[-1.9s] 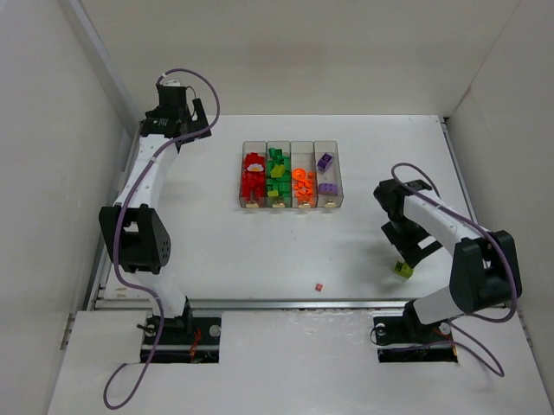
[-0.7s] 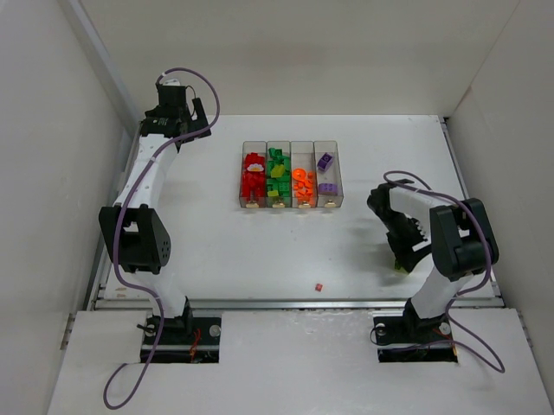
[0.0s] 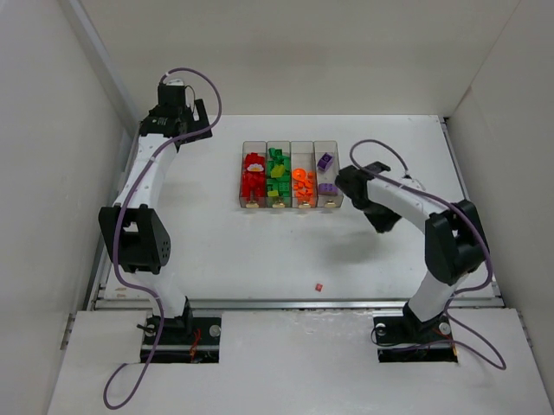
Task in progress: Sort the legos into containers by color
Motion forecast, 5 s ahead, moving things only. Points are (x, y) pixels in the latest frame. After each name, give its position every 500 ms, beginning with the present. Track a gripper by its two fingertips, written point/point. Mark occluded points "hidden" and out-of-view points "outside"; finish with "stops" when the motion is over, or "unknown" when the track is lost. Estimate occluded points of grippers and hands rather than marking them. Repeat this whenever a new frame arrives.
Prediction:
lime green lego brick: hidden hidden hidden (305, 154) (303, 171) (299, 180) (302, 183) (321, 182) (337, 182) (336, 180) (323, 171)
lime green lego brick: hidden hidden hidden (301, 158) (299, 174) (295, 182) (293, 184) hidden hidden hidden (273, 174)
robot's left gripper: (176, 139)/(205, 133) (197, 114)/(223, 134) (275, 150)/(284, 185) (277, 149)/(288, 169) (283, 180)/(288, 198) (292, 182)/(295, 196) (295, 182)/(296, 188) (277, 177)/(280, 185) (276, 163)/(280, 172) (275, 170)/(282, 184) (247, 147)/(265, 162)
robot's right gripper: (384, 219)/(392, 230) (340, 145)/(354, 153) (306, 124)/(319, 130) (297, 153)/(306, 163) (296, 162)/(304, 169) (291, 173)/(299, 179) (288, 175)/(296, 180) (318, 174)/(326, 181) (327, 175)/(336, 181) (329, 175)/(339, 181) (301, 158)/(312, 162)

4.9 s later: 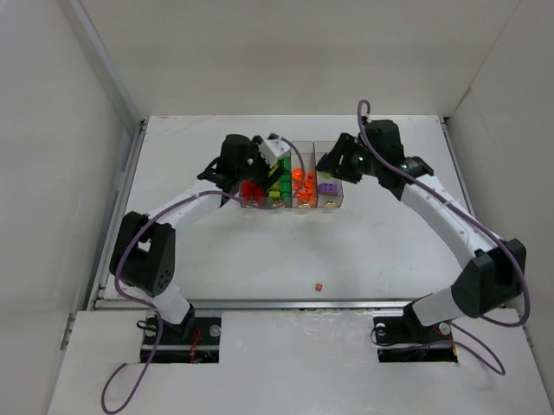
lime green lego brick: (326, 172) (304, 165) (282, 157) (272, 154) (272, 154) (272, 154) (272, 154) hidden hidden hidden hidden
robot's left gripper: (264, 158)/(278, 176) (197, 148)/(225, 153) (191, 166)/(220, 169) (178, 186)/(211, 185) (180, 190)/(213, 187) (182, 189)/(215, 187) (183, 189)/(216, 187) (180, 190)/(213, 187) (161, 194)/(194, 184) stops
robot's right gripper: (316, 167)/(327, 172) (274, 151)/(286, 152) (267, 151)/(289, 153) (287, 187)/(315, 180) (313, 276)/(333, 272) (313, 288)/(328, 285) (315, 286)/(320, 285) (296, 251)/(301, 249) (270, 154)/(275, 154) (251, 158)/(256, 156) (245, 161)/(269, 154)

